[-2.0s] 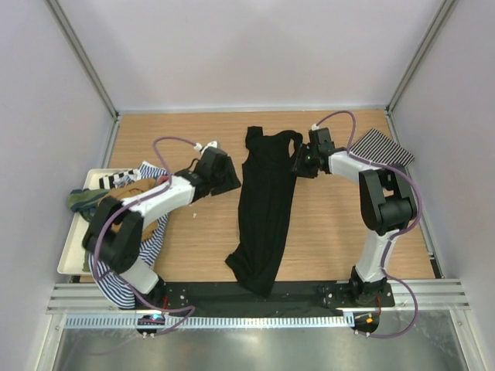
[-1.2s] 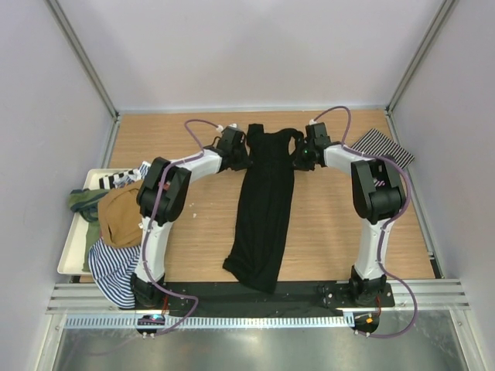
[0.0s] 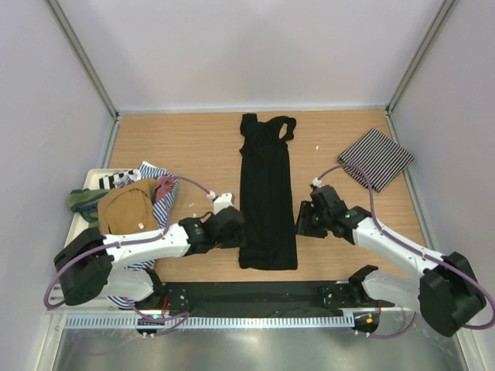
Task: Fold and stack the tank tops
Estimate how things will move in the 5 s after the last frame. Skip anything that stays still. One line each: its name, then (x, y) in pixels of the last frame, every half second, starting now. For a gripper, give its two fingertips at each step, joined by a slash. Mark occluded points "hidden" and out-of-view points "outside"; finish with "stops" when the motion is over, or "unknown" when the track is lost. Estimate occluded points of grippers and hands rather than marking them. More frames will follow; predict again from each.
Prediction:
black tank top: (268, 193) (268, 193) (268, 194) (268, 194) (268, 194) (268, 184) (267, 170) (267, 165) (267, 162) stops
robot's left gripper: (233, 238)/(246, 237) (234, 261)/(247, 260) (231, 259)/(243, 257) (237, 261)/(243, 260) (246, 263)/(246, 263) (242, 230)/(242, 230) (244, 182)/(244, 182) (242, 168)/(242, 168) (242, 156)/(243, 156) (242, 156)/(243, 155) (229, 174)/(242, 169)
robot's right gripper: (293, 231)/(303, 233) (293, 262)/(301, 263) (293, 262)/(296, 262) (298, 264)/(298, 264) (300, 263)/(300, 263) (296, 231)/(296, 231) (296, 184)/(296, 184) (292, 163)/(292, 163) (291, 155)/(291, 155) (290, 152)/(292, 152) (296, 164)/(309, 167)

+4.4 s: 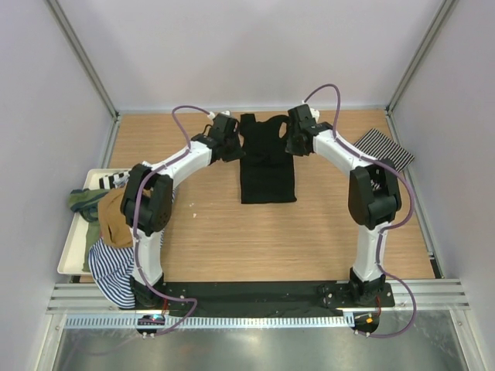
black tank top: (268, 161) (267, 161) (266, 161) (266, 164) (265, 172) (265, 181) (265, 185) (265, 185) (265, 185) (265, 185) (264, 178)
robot's left gripper: (242, 156)/(242, 156) (228, 168)/(241, 162) (242, 199)/(251, 197) (247, 201)/(251, 200) (244, 213)/(244, 213) (237, 234)/(246, 233) (241, 223)/(249, 221) (240, 227)/(241, 226) (230, 231)/(239, 229) (239, 228)/(246, 226) (244, 230)/(245, 230)
robot's right gripper: (292, 153)/(292, 153) (292, 155)/(307, 159) (291, 200)/(301, 203) (289, 198)/(292, 199) (297, 208)/(297, 208) (299, 225)/(308, 228) (291, 222)/(299, 224) (295, 225)/(295, 225) stops

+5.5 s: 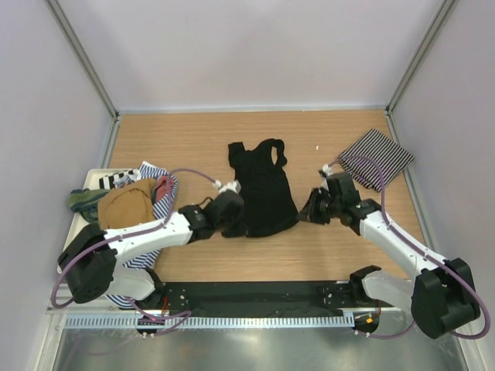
black tank top: (261, 192) (261, 211) (261, 211) (264, 215) (267, 220) (269, 215) (268, 210) (263, 198) (261, 191) stops
robot's left gripper: (248, 230)/(248, 230) (240, 257)/(240, 257) (247, 248)/(247, 248) (251, 252)/(251, 252) (257, 252)/(257, 252) (254, 233)/(254, 233) (238, 207)/(239, 207) (230, 184)/(231, 184) (222, 177)/(237, 162) (225, 182)/(238, 173) (230, 178)/(239, 172)
robot's right gripper: (297, 217)/(297, 217) (303, 241)/(303, 241) (304, 221)/(305, 221) (309, 215)/(310, 215) (312, 209)/(312, 209) (308, 198)/(308, 198) (296, 177)/(296, 177) (278, 154)/(278, 154) (273, 149)/(286, 152) (278, 164)/(288, 166) (271, 164)/(278, 166)

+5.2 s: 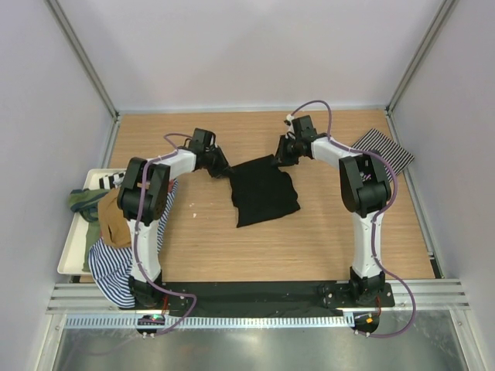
robot's left gripper: (234, 175)/(236, 174) (238, 166)/(238, 166) (246, 167)/(246, 167) (244, 170)/(245, 170) (238, 170)/(246, 167) (228, 182)/(246, 174) (234, 198)/(251, 190) (234, 197)/(245, 191) (226, 194)/(239, 186) (226, 198)/(241, 190) (225, 194)/(241, 187)
robot's right gripper: (272, 165)/(273, 165) (279, 165)/(279, 165) (292, 183)/(292, 183) (289, 172)/(290, 172) (283, 164)/(293, 166) (284, 181)/(302, 186) (281, 189)/(298, 193) (276, 192)/(290, 194) (301, 164)/(321, 170) (328, 148)/(348, 153) (336, 156)/(348, 157)

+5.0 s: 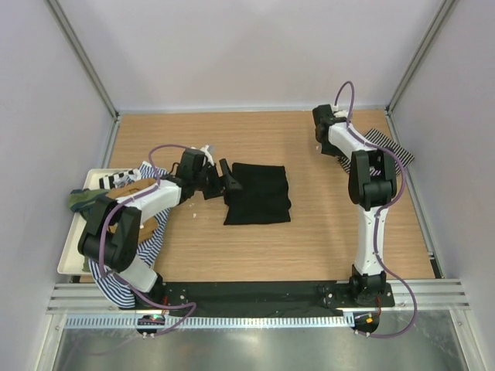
black tank top: (258, 194) (258, 194) (258, 194) (258, 194) (258, 194) (258, 194) (259, 193) (268, 187) (272, 178) (299, 173) (328, 177)
folded black-and-white striped tank top: (375, 159) (369, 162) (338, 182) stops
robot's left gripper: (225, 193)/(241, 187) (225, 194)/(241, 188) (223, 195)/(239, 189) (217, 202)/(236, 194) (222, 198)/(239, 191) (230, 196)/(241, 191) (242, 194)/(242, 194) (254, 184)/(255, 183) (261, 172)/(262, 171) (288, 164)/(288, 164) (322, 170)/(322, 170)
robot's right gripper: (335, 155)/(348, 157) (337, 172)/(337, 172) (312, 204)/(320, 204) (284, 193)/(307, 192) (272, 187)/(291, 190) (273, 191)/(286, 194) (274, 193)/(274, 193) (280, 174)/(281, 175) (286, 170)/(287, 170) (315, 160)/(316, 160) (352, 161)/(352, 161)

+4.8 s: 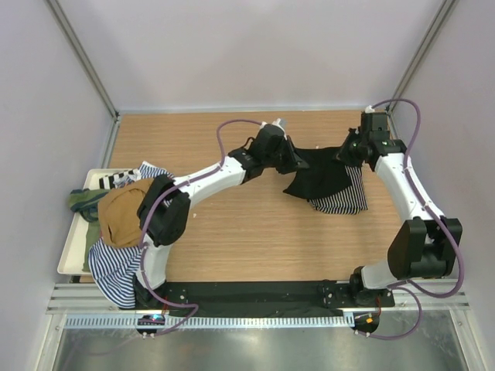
black tank top: (319, 173) (339, 182) (340, 188) (340, 188) (340, 188) (340, 188) (339, 185) (338, 182) stops
robot's left gripper: (308, 167)/(308, 167) (328, 176)/(329, 176) (309, 192)/(327, 186) (307, 166)/(325, 158) (310, 178)/(328, 169) (311, 184)/(324, 176) (323, 166)/(323, 165) (319, 168)/(320, 168) (307, 167)/(325, 165) (312, 150)/(326, 147) (311, 159)/(325, 155)
robot's right gripper: (335, 159)/(336, 159) (357, 168)/(358, 169) (357, 168)/(372, 182) (357, 154)/(373, 169) (351, 157)/(367, 172) (352, 159)/(362, 169) (357, 161)/(357, 162) (360, 156)/(361, 157) (354, 161)/(366, 174) (356, 159)/(360, 164) (356, 157)/(356, 158)

